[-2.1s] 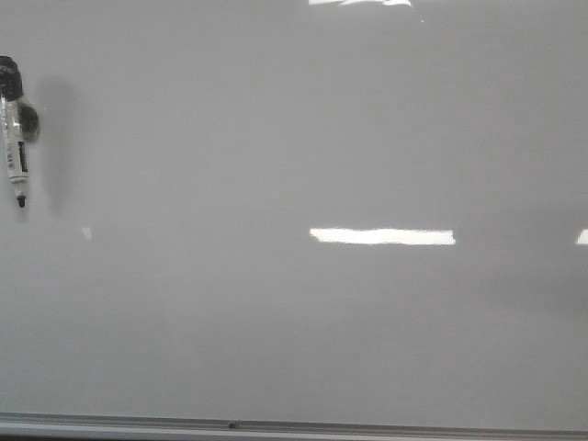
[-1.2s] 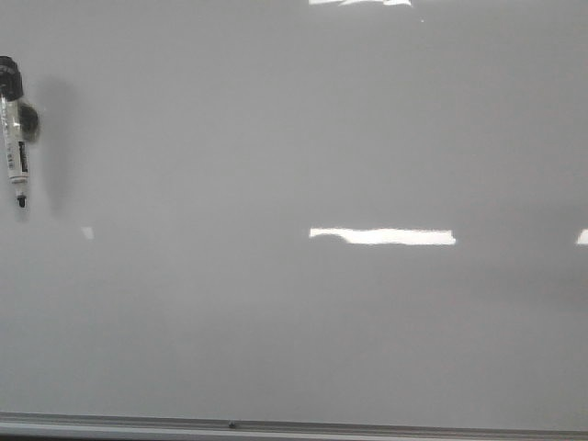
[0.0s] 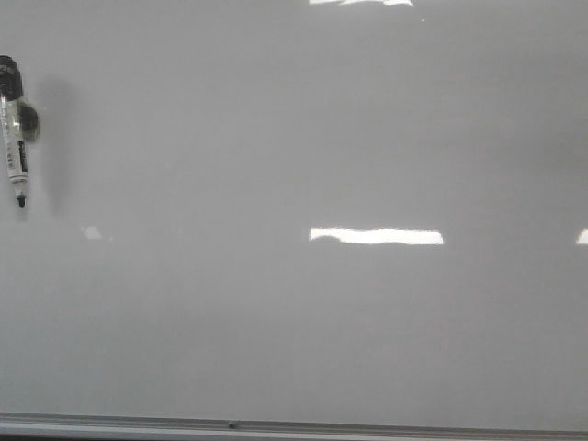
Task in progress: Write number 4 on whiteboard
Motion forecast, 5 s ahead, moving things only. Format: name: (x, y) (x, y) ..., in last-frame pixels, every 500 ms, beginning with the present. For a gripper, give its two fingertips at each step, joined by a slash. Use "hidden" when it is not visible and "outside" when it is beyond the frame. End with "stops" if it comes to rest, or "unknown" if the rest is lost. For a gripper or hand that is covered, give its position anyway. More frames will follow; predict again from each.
black-capped white marker with taped magnet: (15, 127) (15, 127) (15, 127) (15, 127) (15, 127) (15, 127) (12, 110) (5, 70) (14, 42) (136, 81) (208, 98)
robot's left gripper: outside outside outside outside outside outside/(34, 157) (13, 171)/(51, 170) outside/(10, 152) outside (102, 137)/(100, 146) (159, 158)/(155, 171)
robot's right gripper: outside outside outside outside outside outside outside outside outside outside (384, 49)/(377, 30)

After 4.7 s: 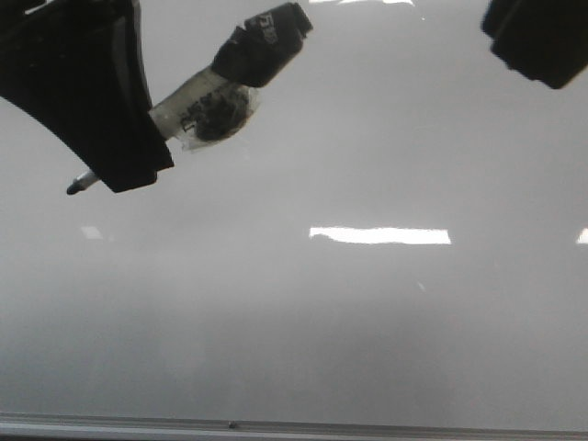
black-capped white marker with taped magnet: (196, 98) (216, 98) (225, 96) (228, 96) (323, 66) (446, 27) (541, 13) (475, 43) (444, 45) (434, 63) (455, 105)
robot's left gripper: (135, 156)/(131, 167) (160, 157)/(156, 170) (167, 153)/(163, 165) (172, 150)/(169, 162) (173, 143)/(166, 171) outside outside outside outside stops
robot's right gripper: (513, 48)/(508, 34) (325, 66)/(324, 40) (301, 47)/(306, 23) (296, 60)/(300, 43) (296, 57)/(299, 45) outside outside (518, 21)/(540, 25) (460, 19)/(482, 22) (438, 61)/(459, 63) (421, 116)/(441, 115)

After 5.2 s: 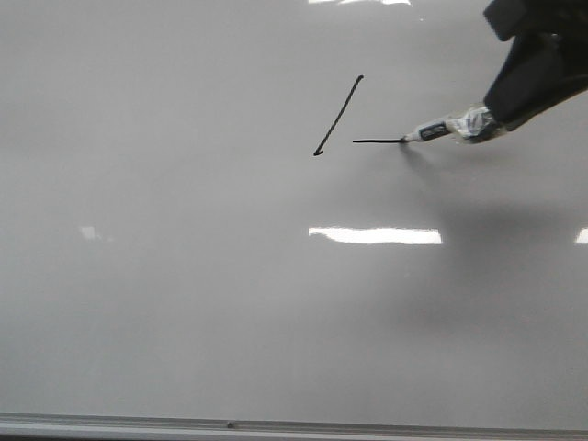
black-capped white marker with taped magnet: (464, 124) (453, 123) (443, 122) (432, 121) (477, 123) (491, 122) (488, 118) (487, 115) hidden hidden hidden
robot's left gripper: outside outside outside outside outside/(65, 26) (338, 79)/(370, 139) (397, 139)/(422, 174) (411, 158)/(419, 172) (223, 76)/(230, 87) outside outside
robot's right gripper: (502, 107)/(523, 107) (482, 31)/(504, 32) (465, 175)/(485, 173) (484, 125)/(502, 122) outside outside outside outside/(583, 78) outside outside outside

